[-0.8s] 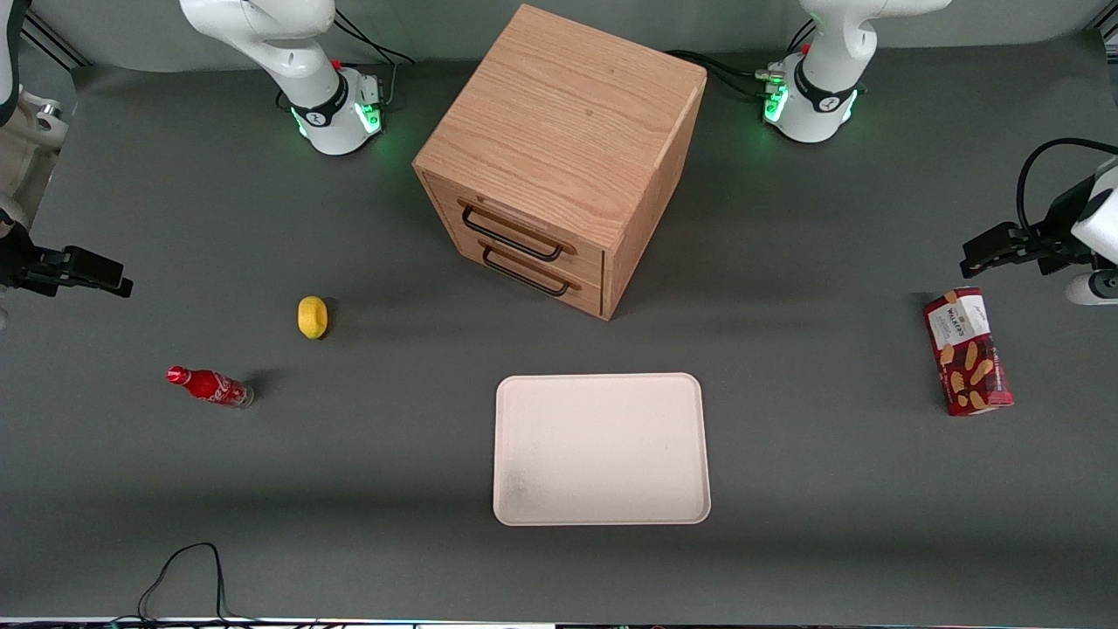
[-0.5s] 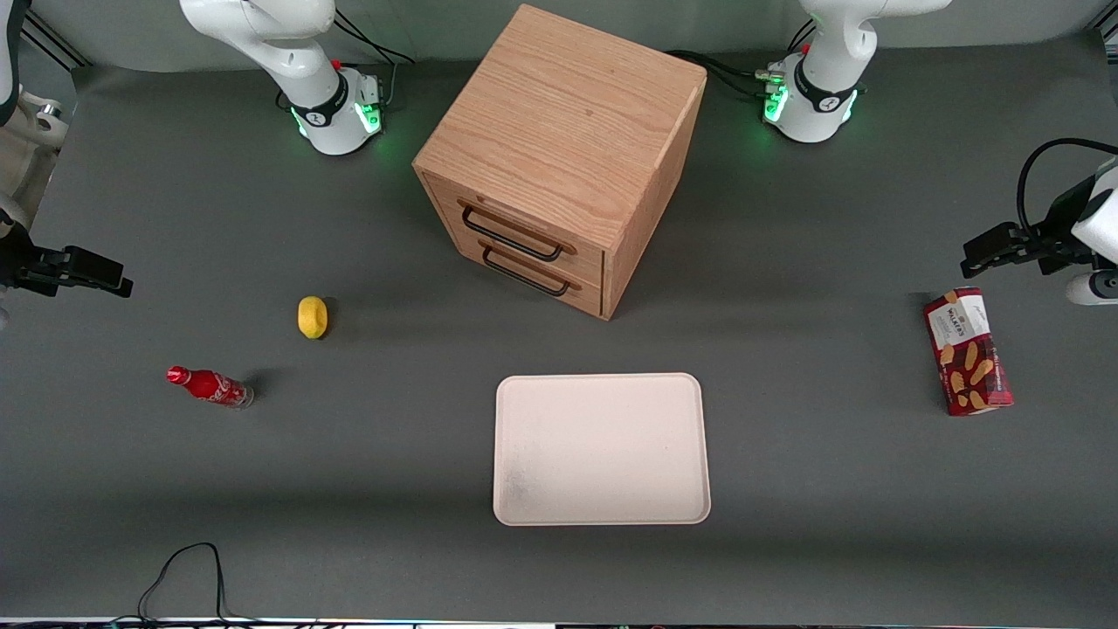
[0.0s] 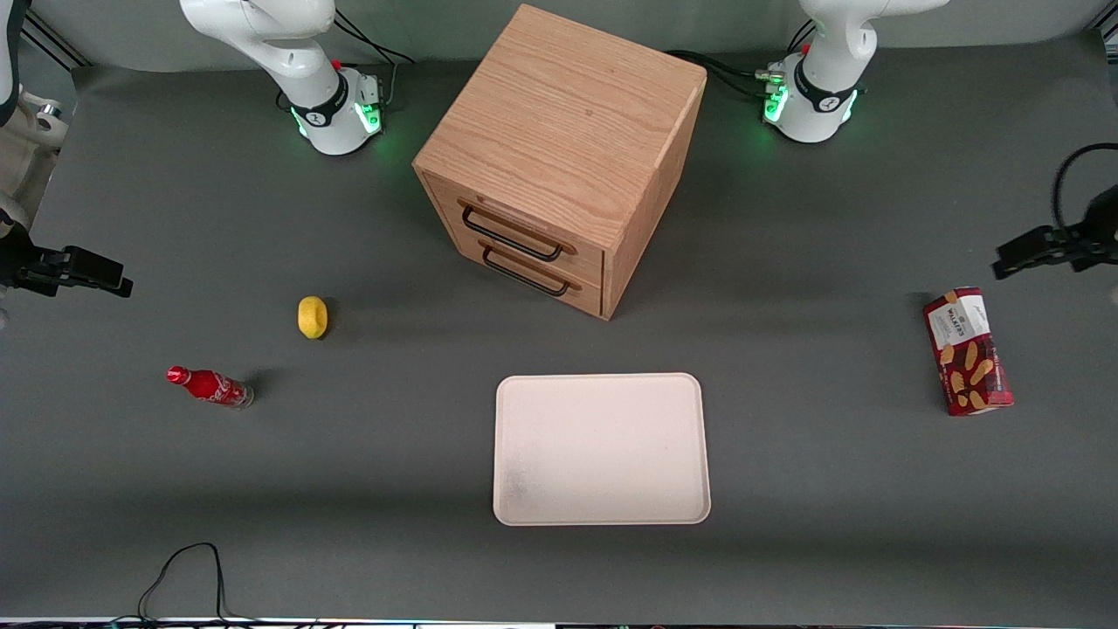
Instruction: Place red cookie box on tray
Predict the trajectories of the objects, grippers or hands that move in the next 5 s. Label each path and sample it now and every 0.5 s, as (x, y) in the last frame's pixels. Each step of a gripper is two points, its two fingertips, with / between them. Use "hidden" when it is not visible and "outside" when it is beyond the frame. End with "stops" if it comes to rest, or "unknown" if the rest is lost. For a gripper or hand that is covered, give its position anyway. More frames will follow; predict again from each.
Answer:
red cookie box: (968, 351) (968, 351) (968, 351) (968, 351) (968, 351) (968, 351) (969, 352) (991, 347) (1075, 310) (1085, 280) (935, 325)
gripper: (997, 273)/(1069, 266) (1107, 258)/outside (1066, 299)/outside (988, 335)/(1040, 330) (958, 341)/(1007, 338) (956, 350)/(1003, 347) (972, 351)/(982, 350) (991, 350)/(992, 350) outside outside (968, 332)/(970, 332)

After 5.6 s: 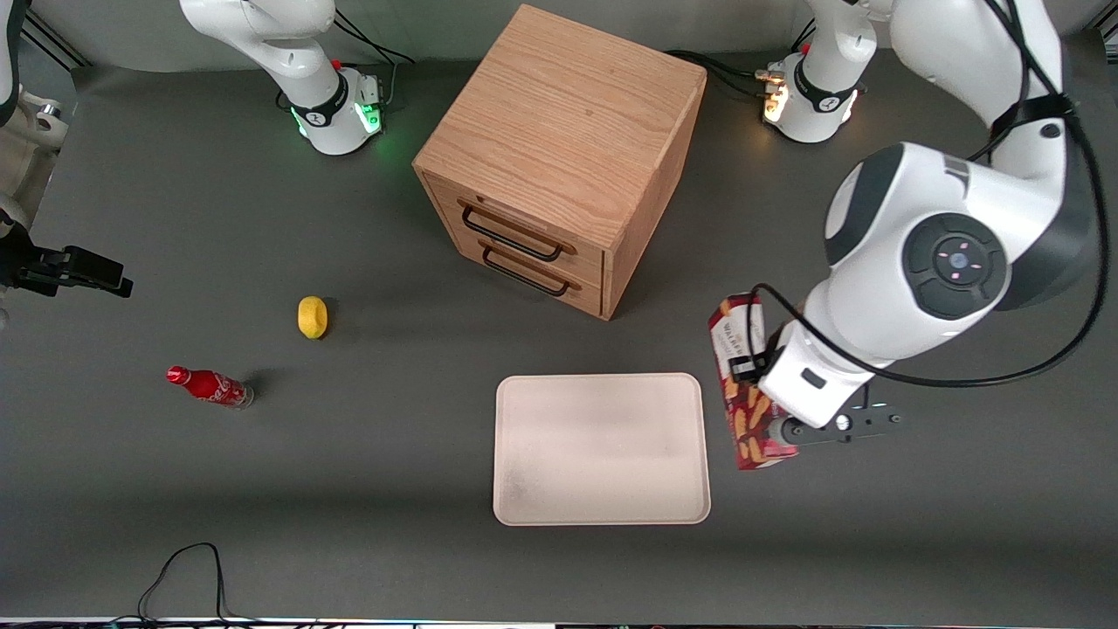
red cookie box: (751, 381) (716, 401) (697, 420) (693, 432) stops
gripper: (755, 381)/(757, 381) (717, 398)/(718, 398) (703, 423)/(704, 422) (700, 435)/(701, 435) (690, 439)/(691, 439) (679, 443)/(699, 440) (677, 436)/(733, 427) (722, 372)/(792, 361) (833, 365)/(904, 349) (924, 335)/(997, 323) (967, 300)/(1041, 291)

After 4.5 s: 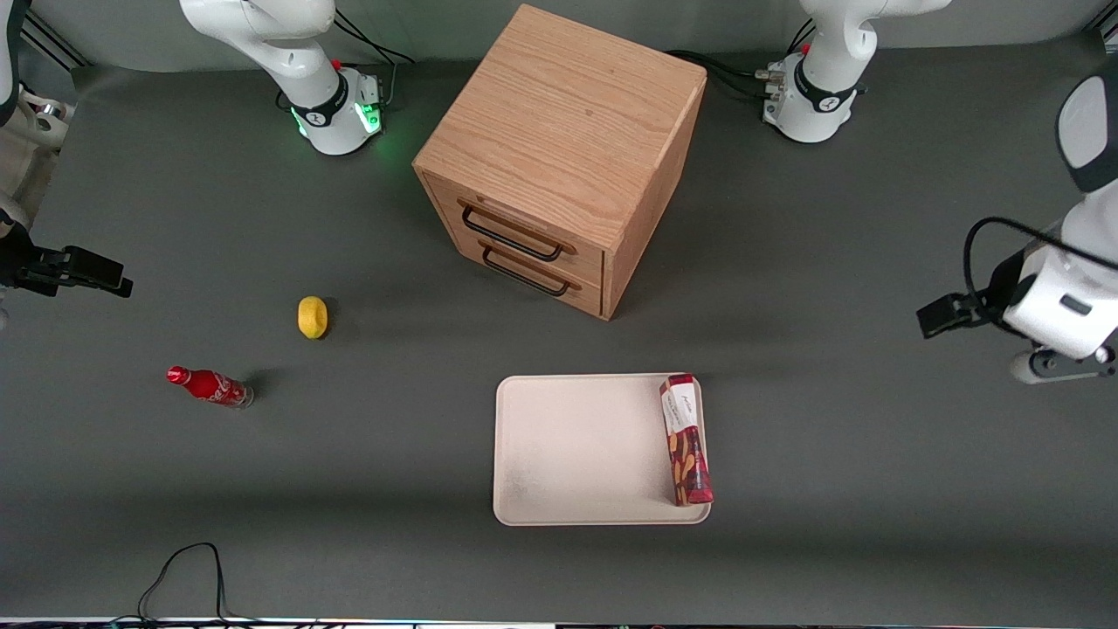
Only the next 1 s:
gripper: (928, 329)/(1001, 319) (968, 299)/(1041, 290) (973, 299)/(1046, 291)

